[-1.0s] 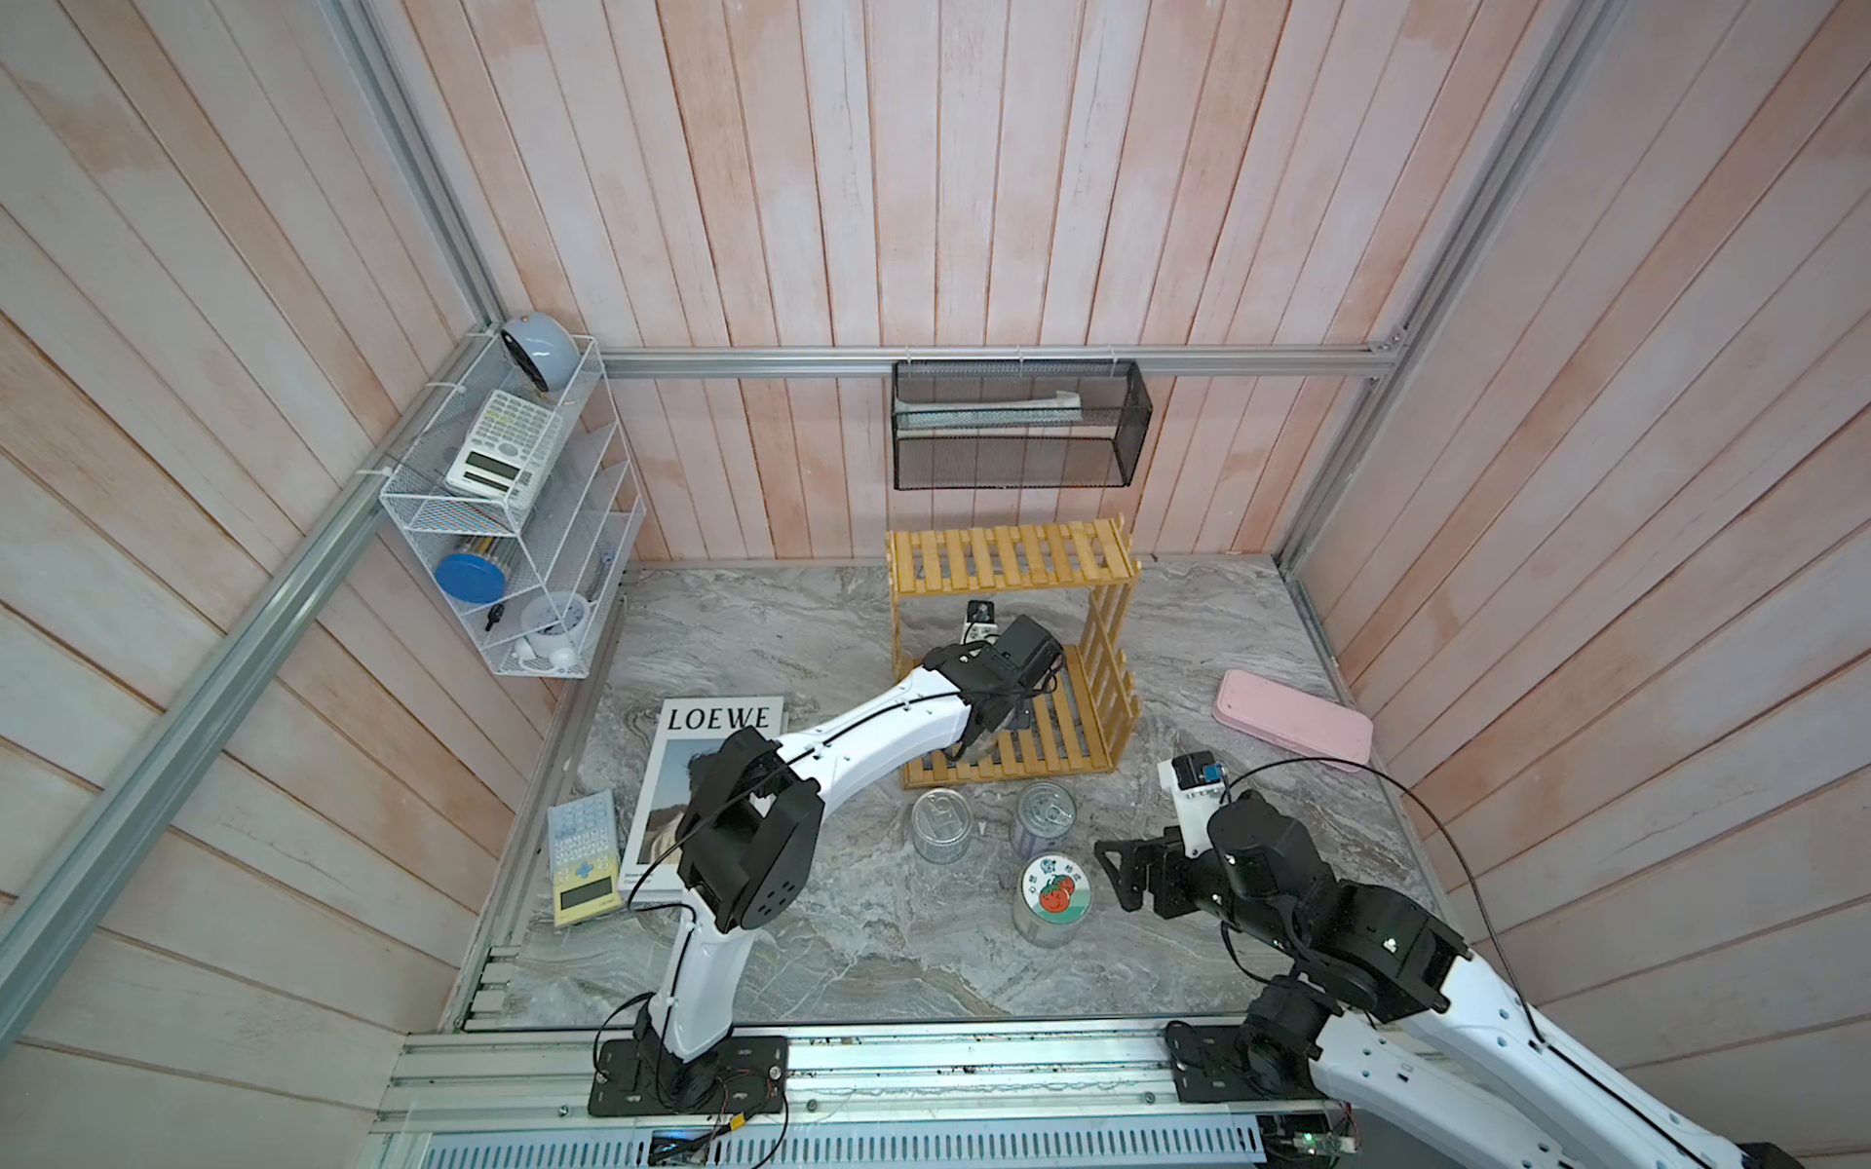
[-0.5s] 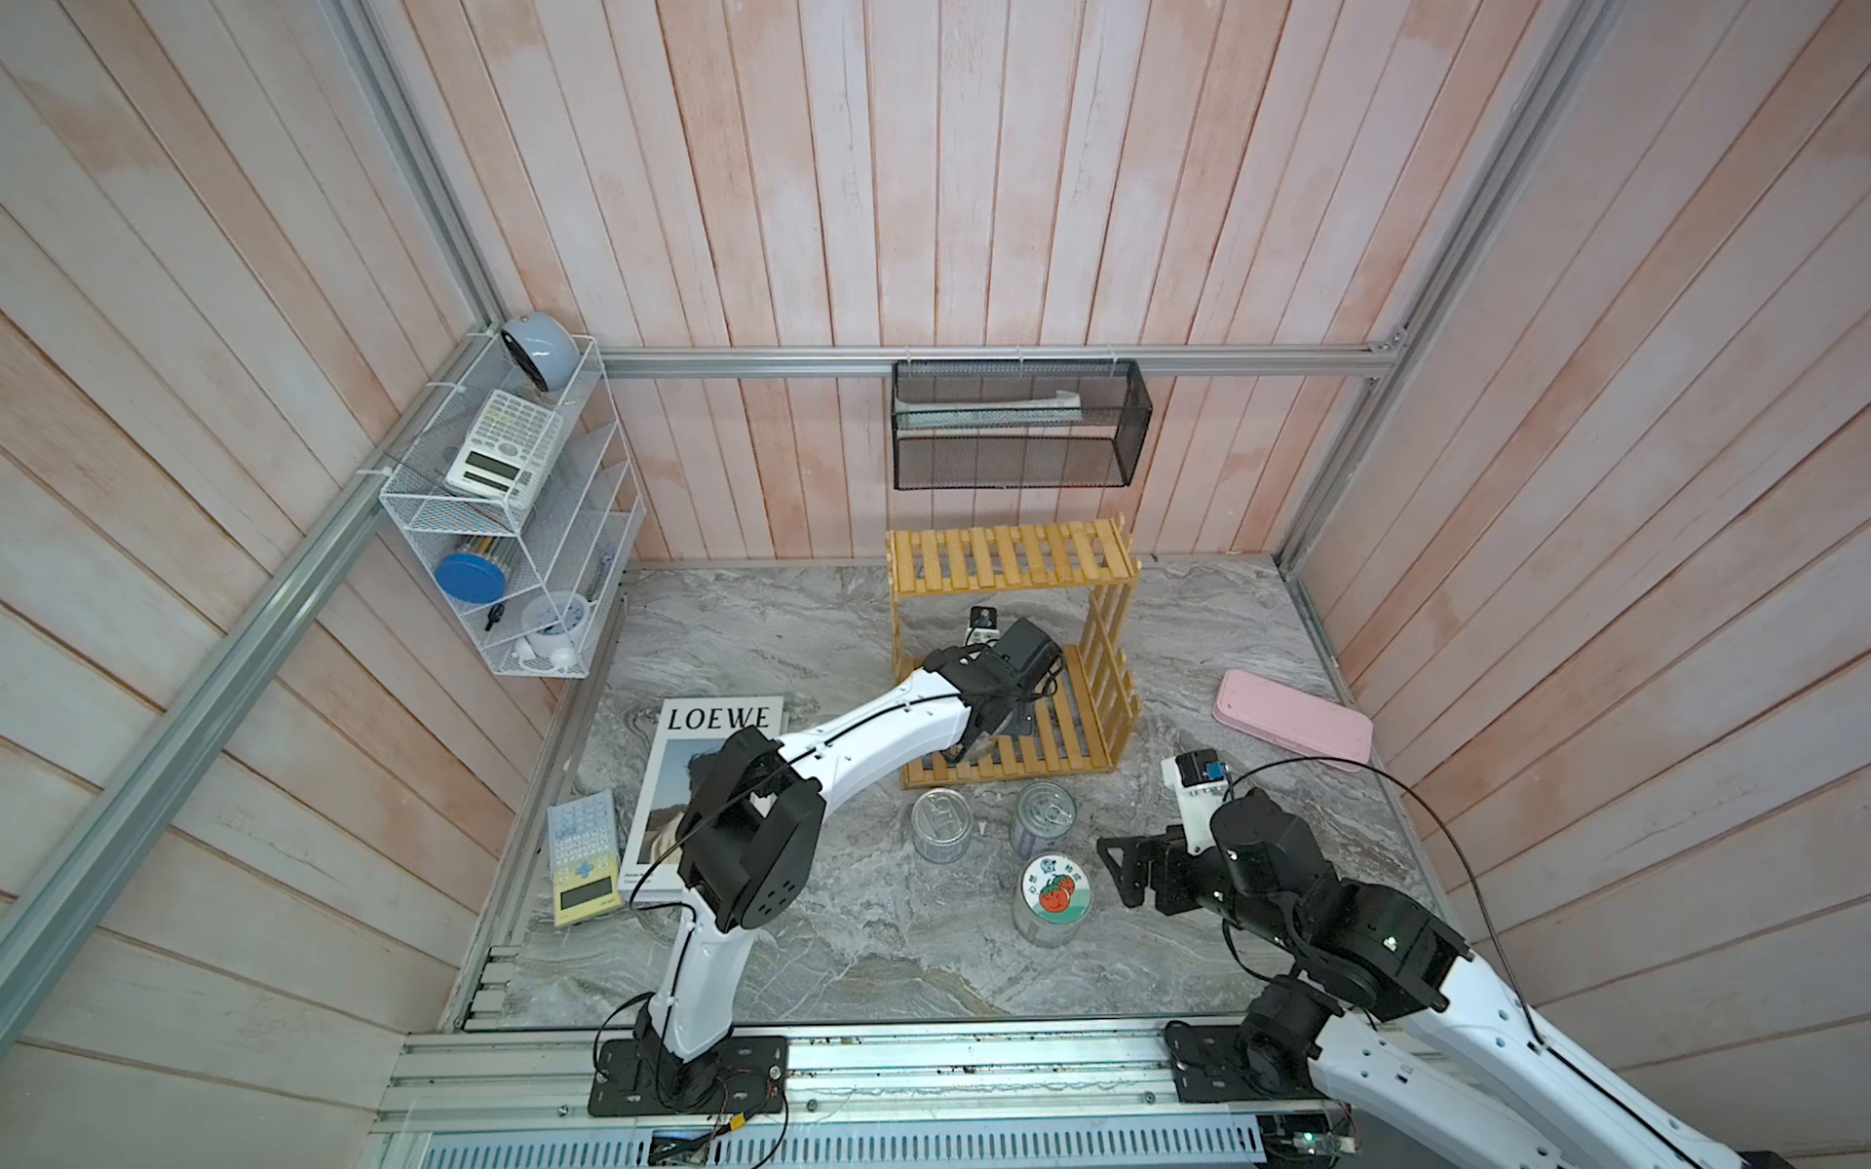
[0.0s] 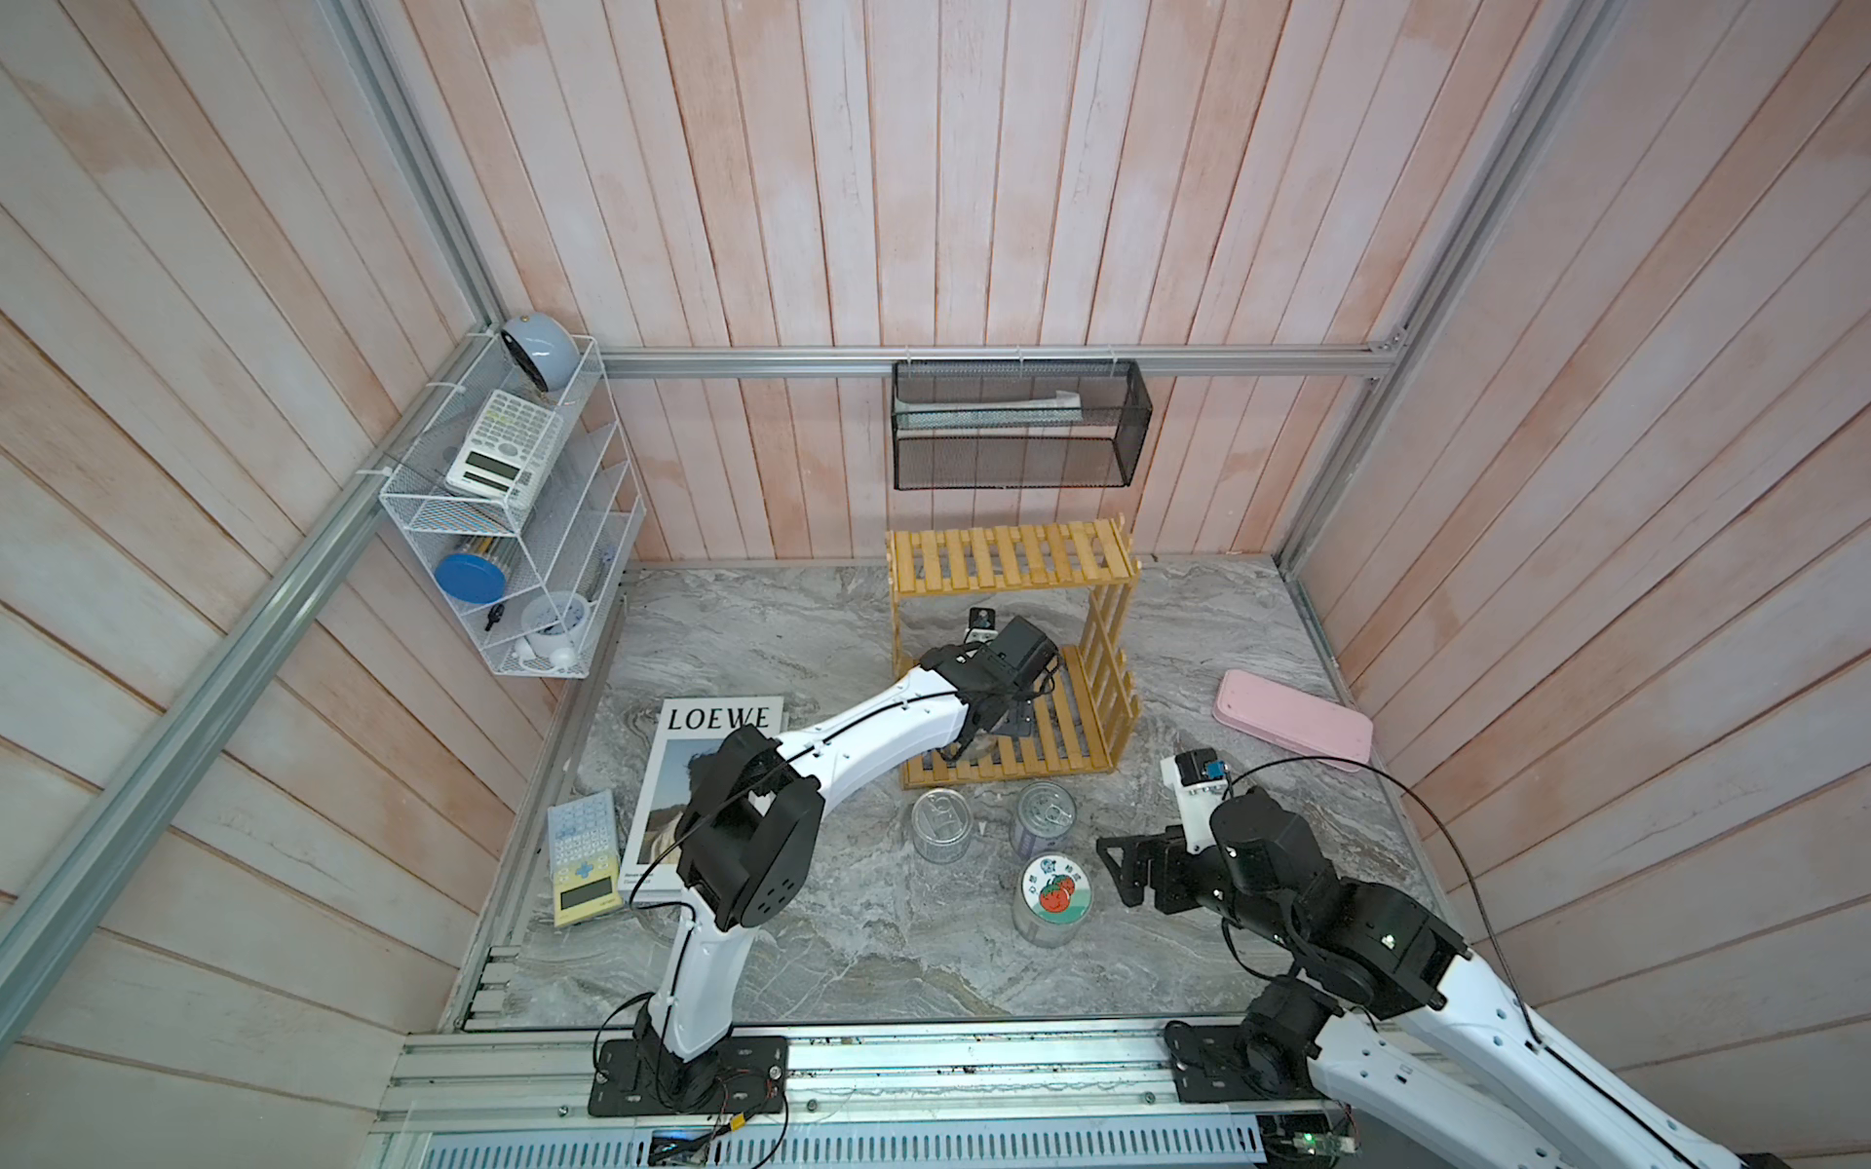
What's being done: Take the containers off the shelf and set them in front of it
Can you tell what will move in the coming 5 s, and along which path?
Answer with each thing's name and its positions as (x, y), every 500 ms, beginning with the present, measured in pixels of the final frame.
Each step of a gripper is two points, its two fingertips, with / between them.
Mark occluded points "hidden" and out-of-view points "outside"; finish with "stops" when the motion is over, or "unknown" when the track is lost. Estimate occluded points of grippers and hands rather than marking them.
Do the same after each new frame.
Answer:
robot's left gripper: (938, 702)/(1009, 708) (937, 713)/(1000, 719) (937, 712)/(998, 717) (945, 697)/(1009, 704) (942, 719)/(1011, 736) (938, 796)/(1007, 831) (921, 862)/(988, 902) (915, 878)/(979, 917) (919, 883)/(981, 922) (912, 877)/(984, 919) (900, 820)/(979, 859)

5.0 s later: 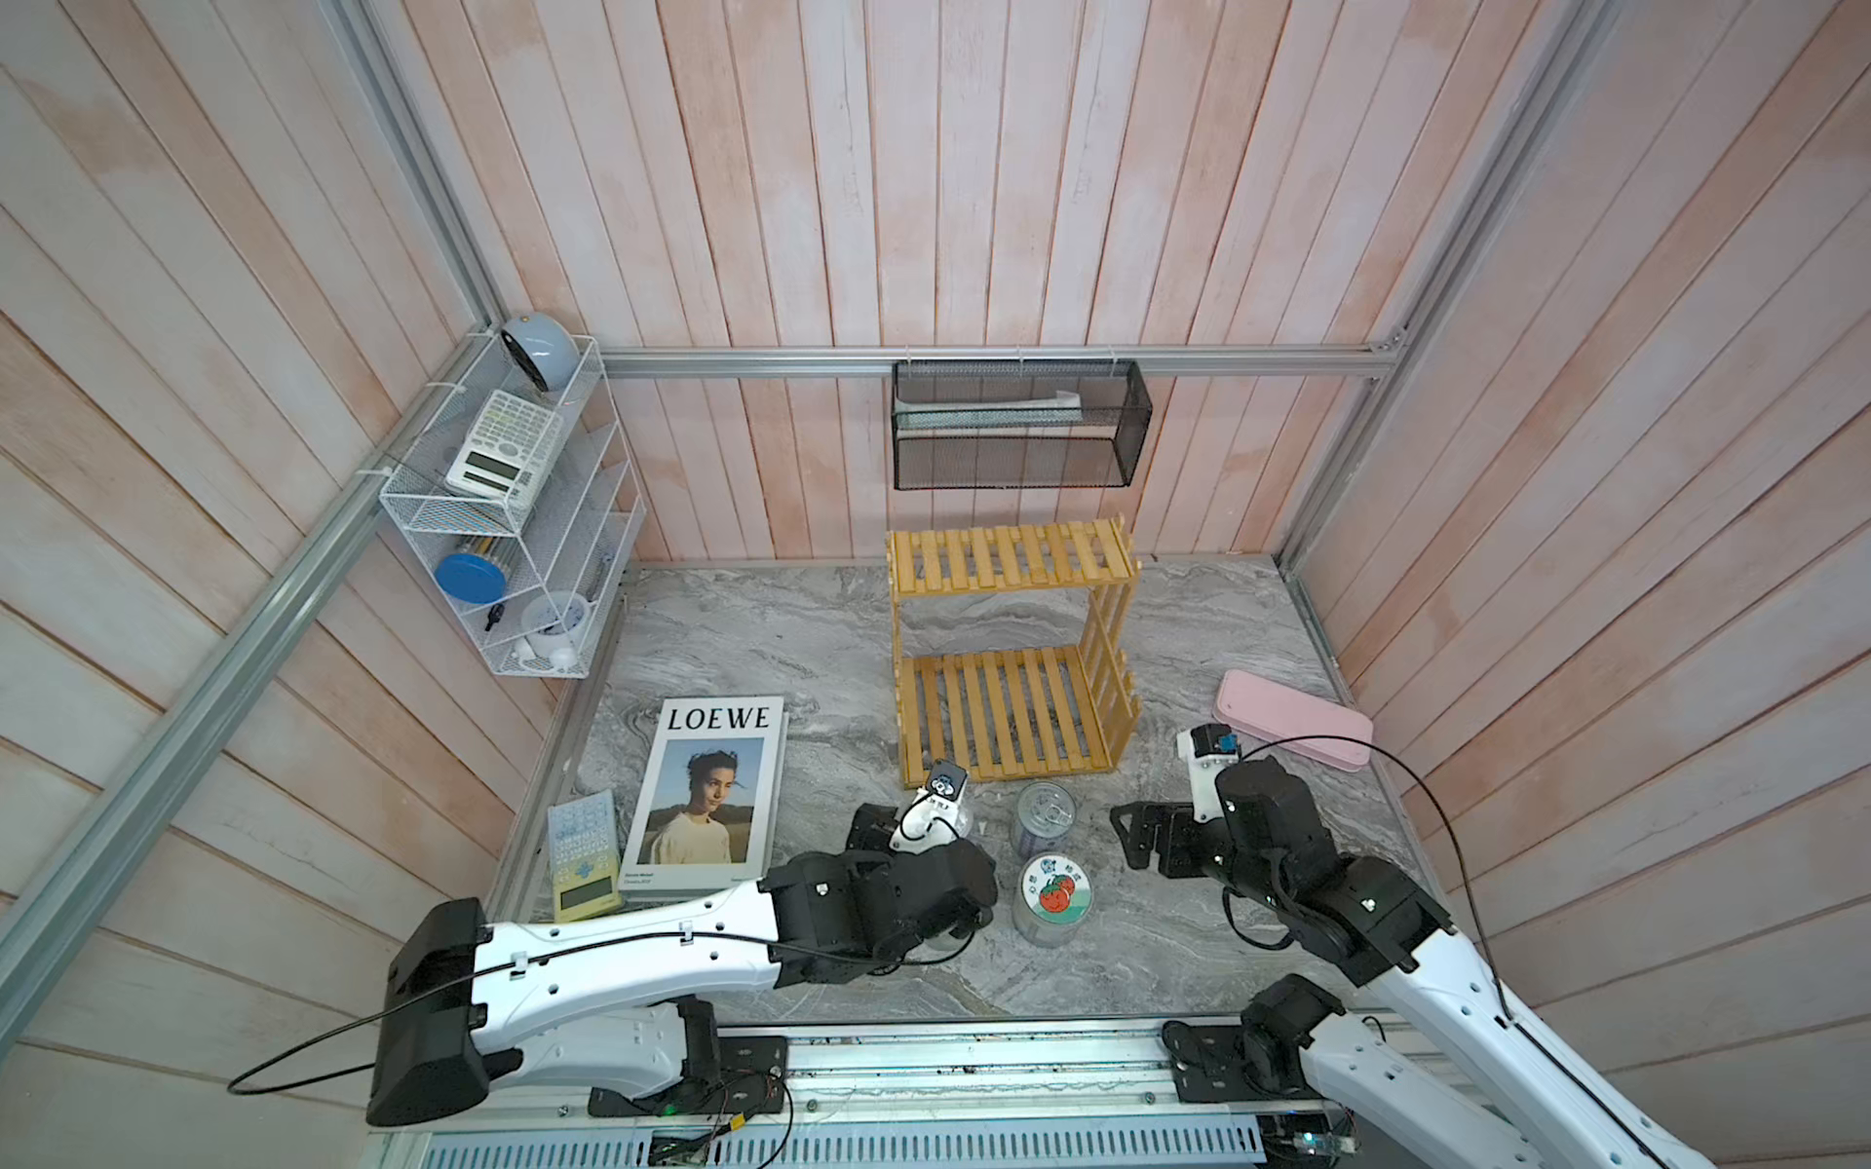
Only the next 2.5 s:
robot's left gripper: (895, 814)/(975, 850) (777, 708)/(860, 706) (690, 716)/(767, 699) (646, 739)/(720, 714) (645, 735)/(717, 709) (650, 724)/(721, 699)
robot's right gripper: (1112, 813)/(1182, 813) (1176, 728)/(1251, 748) (1210, 732)/(1287, 753) (1218, 714)/(1294, 737) (1201, 711)/(1277, 728) (1191, 715)/(1267, 730)

